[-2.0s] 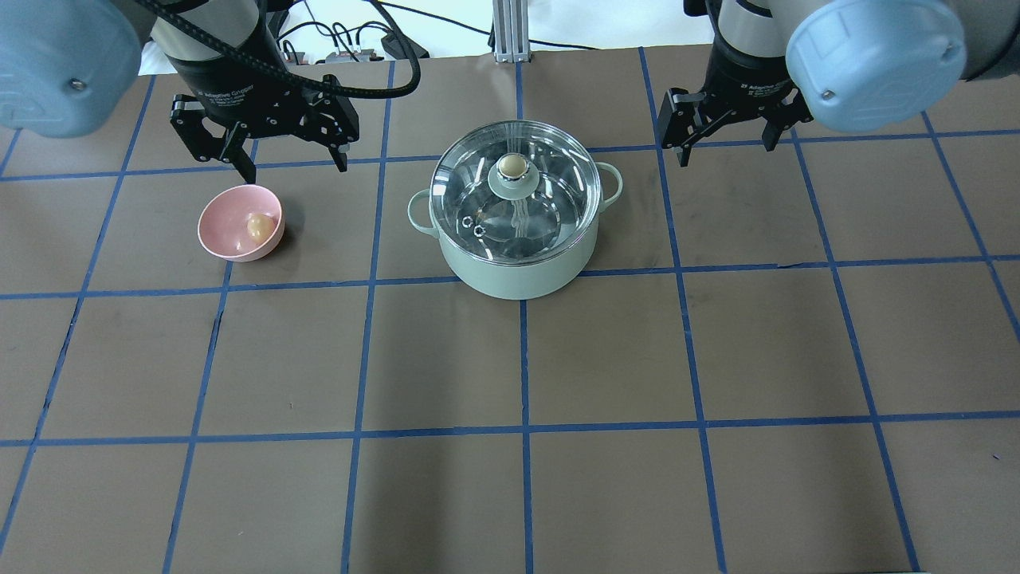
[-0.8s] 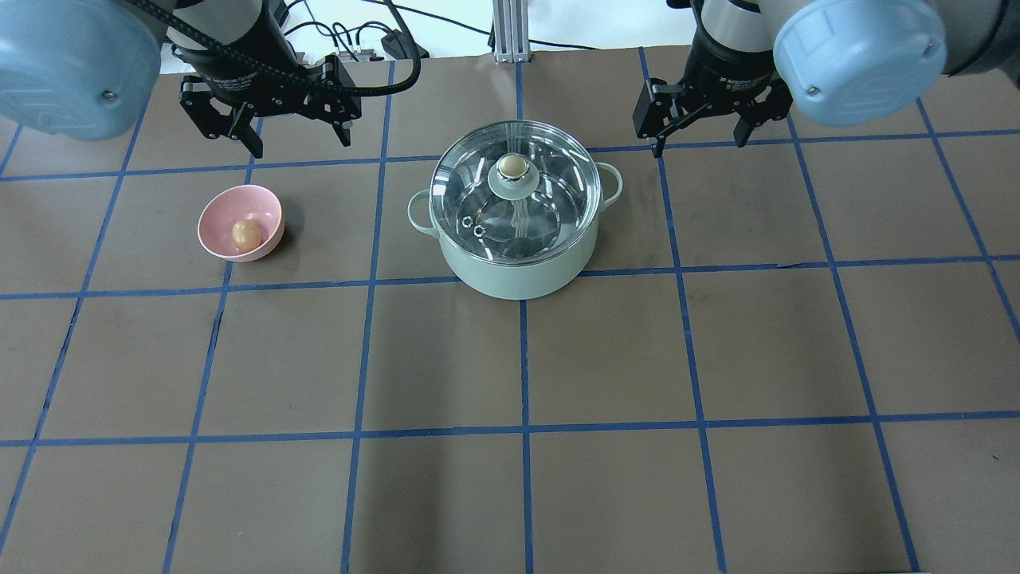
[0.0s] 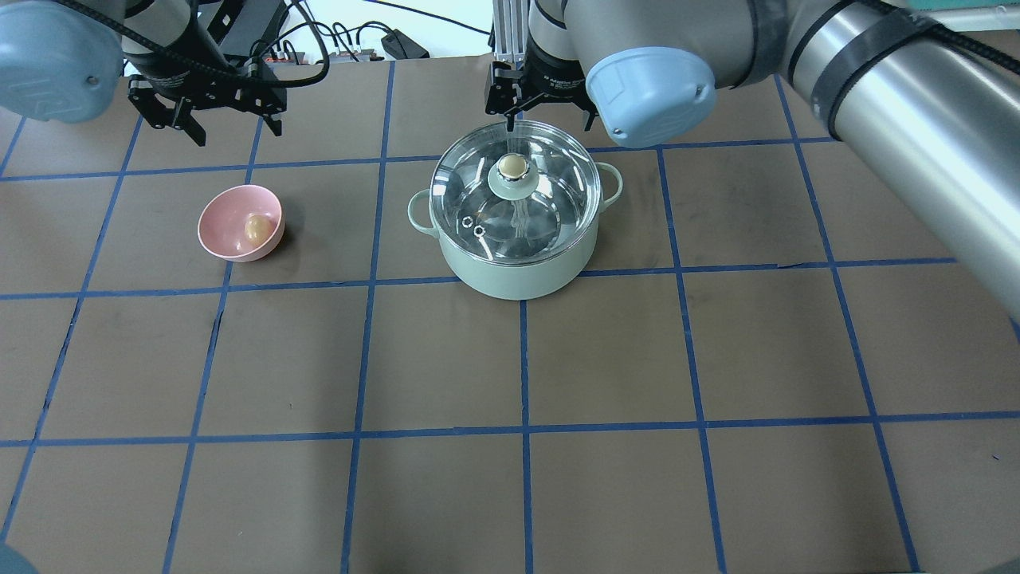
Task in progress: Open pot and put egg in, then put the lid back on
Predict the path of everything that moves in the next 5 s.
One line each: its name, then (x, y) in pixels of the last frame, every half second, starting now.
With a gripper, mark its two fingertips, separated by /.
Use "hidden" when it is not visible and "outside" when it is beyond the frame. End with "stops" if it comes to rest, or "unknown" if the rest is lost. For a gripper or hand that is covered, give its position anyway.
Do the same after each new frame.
glass pot lid: (515, 191) (515, 191) (515, 191) (515, 191) (517, 190) (527, 185) (558, 177) (661, 164) (745, 154) (755, 157) (766, 161)
robot's left gripper: (209, 140)/(278, 130) (190, 149)/(252, 142) (204, 179)/(260, 178) (214, 212)/(266, 214) (215, 217)/(267, 219) (212, 219)/(264, 220) (208, 225)/(259, 225) (214, 230)/(264, 230) (217, 234)/(267, 233) (222, 236)/(270, 235) (236, 238)/(264, 237)
robot's right gripper: (516, 127)/(586, 127) (502, 142)/(567, 143) (494, 155)/(557, 156) (487, 161)/(547, 162) (495, 169)/(529, 170) (496, 163)/(529, 163) (530, 143)/(566, 142) (628, 121)/(667, 120) (728, 119)/(769, 117) (741, 123)/(782, 121) (743, 125)/(784, 123)

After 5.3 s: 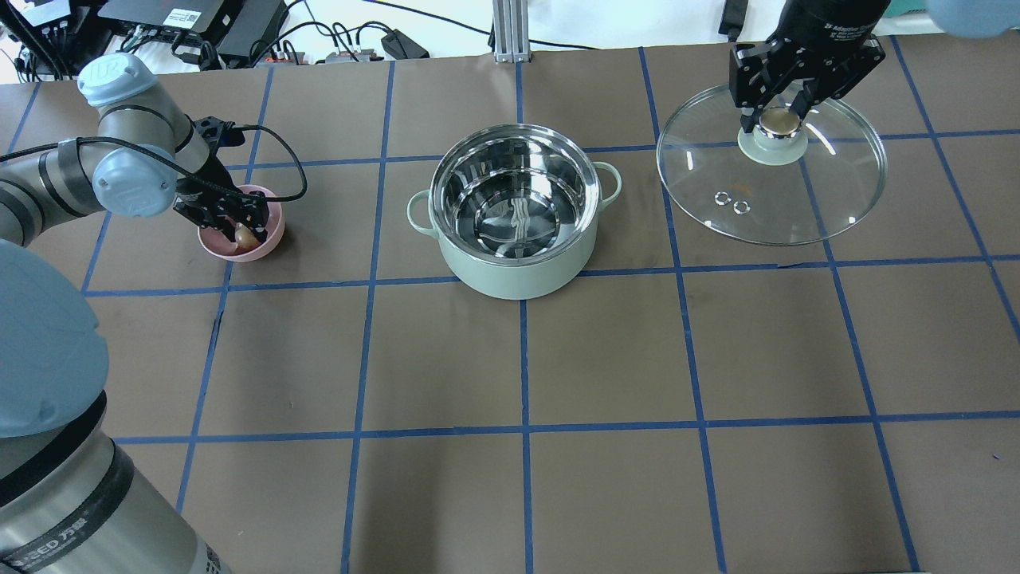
glass pot lid: (771, 163) (776, 163) (776, 166) (775, 168) (775, 170) (779, 171) (781, 171) (782, 172) (755, 174) (695, 178) (635, 182)
brown egg: (245, 234) (233, 220) (233, 198) (352, 164) (463, 166) (509, 196) (516, 208) stops
robot's left gripper: (237, 238)/(263, 237) (222, 223)/(249, 222) (223, 201)/(253, 197) (338, 173)/(369, 161) (456, 171)/(485, 158) (500, 203)/(528, 193) (503, 221)/(531, 211) (492, 219)/(541, 202) (478, 201)/(538, 180) (415, 213)/(488, 189) (286, 239)/(374, 225)
robot's right gripper: (748, 130)/(789, 127) (753, 130)/(794, 127) (754, 132)/(794, 130) (752, 136)/(793, 133) (752, 137)/(792, 134) (756, 139)/(797, 136) (760, 136)/(802, 133) (761, 138)/(803, 135) (755, 137)/(796, 134) (710, 139)/(750, 135) (612, 152)/(649, 147)

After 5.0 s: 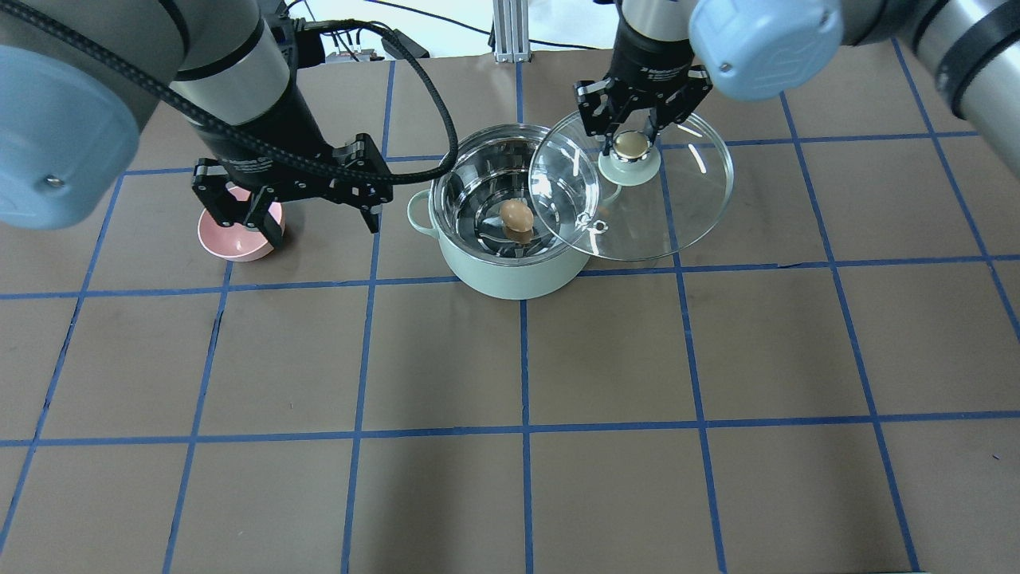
glass pot lid: (631, 182) (576, 187) (542, 193) (525, 199) (518, 201) (517, 200) (516, 196) (515, 190) (515, 190) (516, 195) (517, 200)
brown egg: (516, 215) (520, 212) (522, 211) (521, 212) (521, 212) (521, 212) (521, 212) (521, 212) (524, 210) (530, 207) (537, 203)
robot's left gripper: (282, 239)/(369, 226) (206, 225)/(291, 220) stops
robot's right gripper: (605, 153)/(642, 148) (548, 160)/(583, 154) (518, 165)/(552, 160) (504, 174)/(536, 169) (498, 174)/(531, 170) (498, 176)/(529, 171) (496, 171)/(528, 167) (495, 161)/(526, 157) (496, 165)/(527, 161) (497, 166)/(528, 163) (500, 177)/(532, 175)

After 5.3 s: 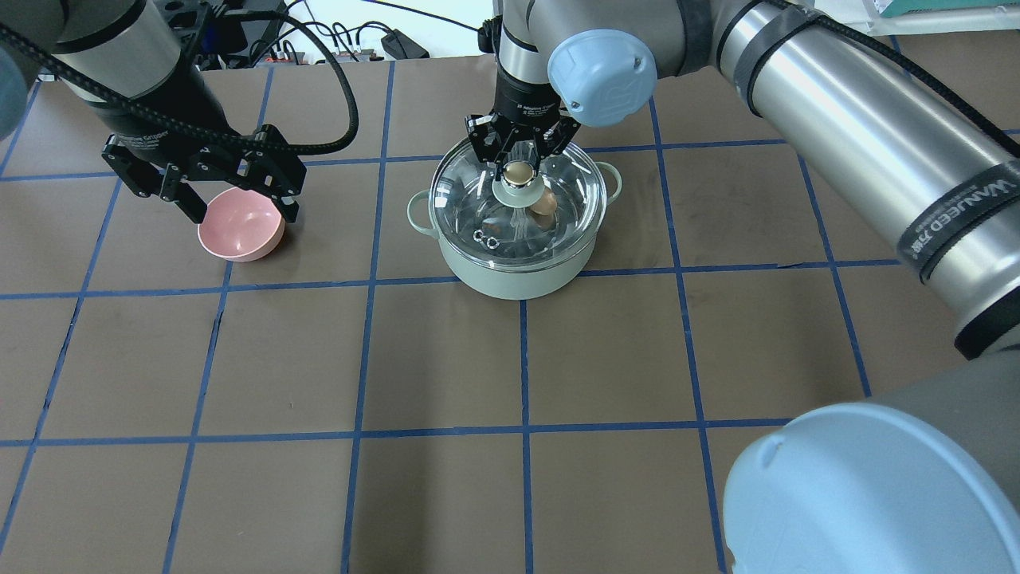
robot's right gripper: (500, 179)/(532, 177) (499, 172)/(531, 169) (498, 173)/(530, 170) (500, 167)/(531, 164) (500, 166)/(531, 163) (499, 168)/(530, 166) (495, 173)/(527, 170) (495, 170)/(529, 167) (489, 152)/(553, 148) (594, 132)/(667, 124) (717, 127)/(802, 122)

